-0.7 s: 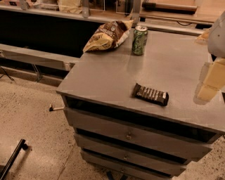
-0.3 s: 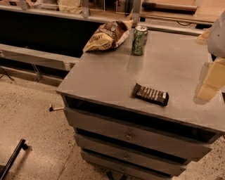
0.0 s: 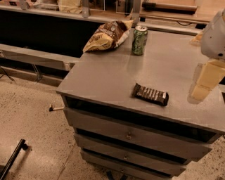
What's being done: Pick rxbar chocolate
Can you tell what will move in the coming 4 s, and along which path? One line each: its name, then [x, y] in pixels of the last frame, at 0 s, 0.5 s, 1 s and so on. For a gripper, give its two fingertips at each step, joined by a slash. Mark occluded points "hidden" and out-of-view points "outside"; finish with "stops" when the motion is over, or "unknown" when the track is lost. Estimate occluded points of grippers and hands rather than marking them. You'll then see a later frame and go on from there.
dark chocolate RXBAR: [150, 95] [150, 95] [150, 95] [150, 95] [150, 95] [150, 95] [152, 91] [154, 86] [156, 80]
robot gripper: [194, 101]/[191, 43] [179, 105]/[176, 53] [169, 108]/[168, 62] [163, 110]/[163, 69] [161, 110]/[161, 77] [159, 110]/[159, 84] [160, 105]/[160, 84] [163, 97]/[163, 80] [166, 90]/[166, 76]

